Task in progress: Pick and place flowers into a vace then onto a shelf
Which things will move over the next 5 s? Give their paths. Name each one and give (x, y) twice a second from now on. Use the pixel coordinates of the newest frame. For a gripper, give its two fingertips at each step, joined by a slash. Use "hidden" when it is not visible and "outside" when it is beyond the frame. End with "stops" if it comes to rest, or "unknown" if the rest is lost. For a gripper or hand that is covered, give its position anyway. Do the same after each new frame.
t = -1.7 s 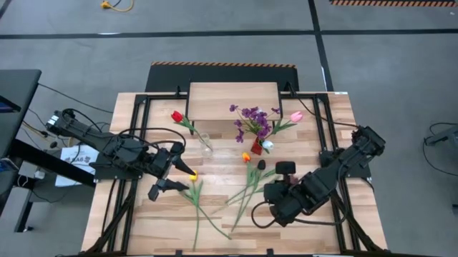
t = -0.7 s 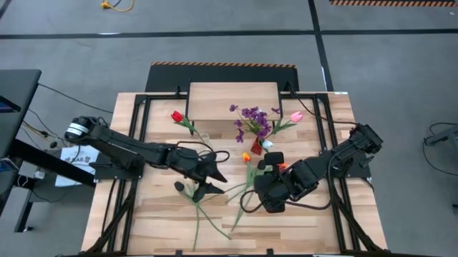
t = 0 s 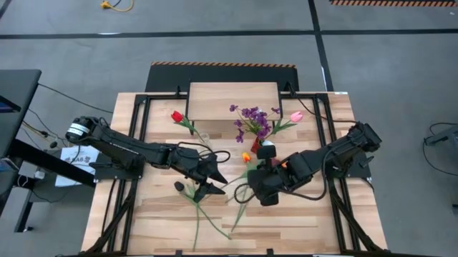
dark burgundy tulip: (249, 173) (248, 170) (247, 168) (246, 168) (244, 168) (235, 165) (217, 151) (172, 158) (163, 176) (178, 184) (183, 180)
robot's left gripper: (227, 183)/(225, 193) (227, 183)/(225, 193) (226, 185)/(225, 190) (225, 188)/(225, 188) (222, 185)/(222, 185) (208, 179)/(208, 179) (187, 163)/(187, 163) (166, 175)/(166, 175) (165, 181)/(165, 181) (171, 188)/(171, 188) (175, 184)/(175, 184)
robot's right gripper: (254, 174)/(254, 174) (251, 171)/(251, 171) (250, 172)/(250, 172) (248, 177)/(248, 177) (248, 186)/(248, 180) (252, 197)/(251, 190) (250, 199)/(249, 193) (242, 202)/(241, 196) (201, 191)/(201, 184) (181, 184)/(181, 176) (179, 192)/(178, 184)

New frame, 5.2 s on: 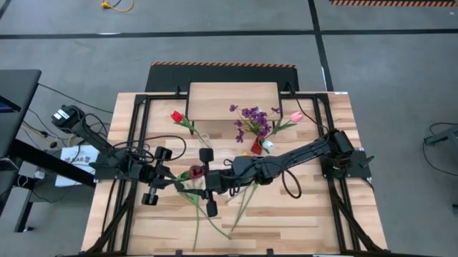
dark burgundy tulip: (184, 177) (188, 177) (182, 178) (183, 175) (183, 174) (183, 175) (182, 176) (183, 177) (183, 174) (177, 166) (178, 155)
robot's left gripper: (178, 182)/(178, 182) (178, 181)/(178, 181) (178, 182)/(178, 182) (178, 182)/(178, 182) (180, 181)/(180, 181) (188, 180)/(188, 180) (188, 180)/(188, 180) (188, 175)/(187, 182) (189, 178)/(188, 179) (188, 171)/(188, 171) (186, 164)/(186, 164)
robot's right gripper: (178, 189)/(177, 181) (180, 189)/(179, 181) (177, 179)/(177, 172) (177, 179)/(177, 172) (177, 176)/(177, 176) (179, 177)/(179, 177) (180, 178)/(180, 178) (181, 178)/(181, 178) (182, 180)/(182, 177) (188, 183)/(188, 174) (201, 199)/(201, 191)

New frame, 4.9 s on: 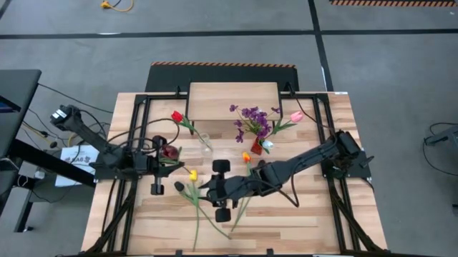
dark burgundy tulip: (175, 160) (193, 133) (200, 124) (208, 114) (208, 114) (213, 116) stops
robot's left gripper: (184, 164)/(184, 164) (199, 142)/(199, 142) (208, 127)/(208, 127) (210, 120)/(210, 120) (209, 119)/(209, 119) (209, 118)/(210, 121) (198, 119)/(199, 128) (180, 136)/(178, 146) (179, 161)/(174, 170) (176, 178)/(169, 187) (172, 187)/(165, 196)
robot's right gripper: (199, 197)/(199, 189) (205, 210)/(204, 203) (204, 215)/(203, 207) (205, 215)/(204, 207) (205, 215)/(205, 207) (206, 215)/(205, 207) (209, 214)/(209, 206) (219, 211)/(218, 204) (213, 198)/(215, 191) (229, 195)/(234, 190) (234, 194)/(240, 192)

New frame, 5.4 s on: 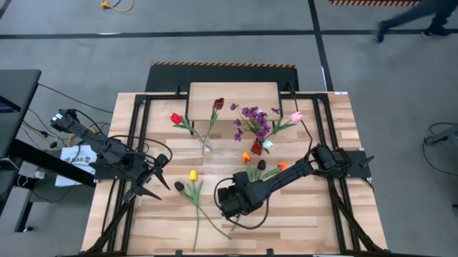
yellow-orange tulip: (247, 182) (247, 182) (247, 182) (247, 182) (247, 182) (246, 183) (245, 185) (242, 188) (242, 190) (239, 190) (214, 192)
robot's right gripper: (234, 188)/(239, 187) (243, 187)/(249, 186) (244, 181)/(250, 180) (246, 181)/(252, 180) (247, 182)/(253, 181) (247, 182)/(250, 181) (248, 182)/(248, 182) (249, 186)/(249, 186) (245, 191)/(245, 191) (245, 193)/(245, 193) (222, 187)/(222, 187)

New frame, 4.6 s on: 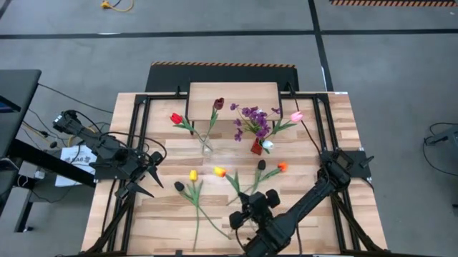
yellow-orange tulip: (237, 190) (205, 192) (185, 192) (180, 192) (180, 191) (180, 190) (182, 186) (181, 173) (187, 161) (193, 150) (198, 134)
robot's left gripper: (163, 189)/(155, 197) (170, 189)/(163, 198) (179, 184)/(173, 194) (178, 181)/(173, 191) (179, 177)/(175, 188) (178, 180)/(176, 185) (179, 179)/(179, 179) (174, 160)/(174, 160) (186, 137)/(186, 137) (194, 143)/(194, 143) (192, 129)/(192, 129)
robot's right gripper: (240, 192)/(240, 192) (213, 187)/(214, 187) (187, 188)/(187, 188) (183, 188)/(183, 188) (183, 188)/(183, 188) (183, 189)/(183, 189) (186, 191)/(188, 187) (218, 187)/(219, 180) (238, 191)/(237, 187) (244, 205)/(243, 201) (249, 204)/(249, 200)

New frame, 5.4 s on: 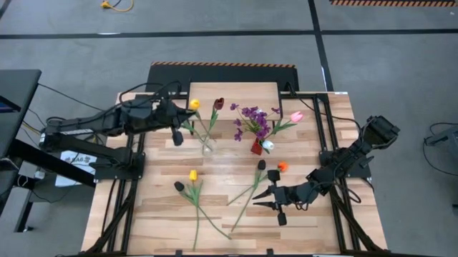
robot's left gripper: (196, 112)/(196, 112) (191, 110)/(191, 110) (188, 107)/(188, 107) (192, 111)/(192, 111) (200, 115)/(200, 115) (199, 117)/(199, 117) (195, 118)/(199, 126) (194, 126)/(197, 136) (194, 138)/(193, 151) (194, 142)/(193, 154) (197, 143)/(196, 155)
robot's right gripper: (253, 203)/(253, 200) (253, 203)/(252, 199) (253, 203)/(252, 199) (253, 203)/(253, 200) (253, 203)/(253, 200) (253, 203)/(253, 200) (253, 203)/(253, 200) (255, 205)/(255, 202) (262, 198)/(262, 195) (266, 182)/(266, 179) (266, 179)/(266, 176)

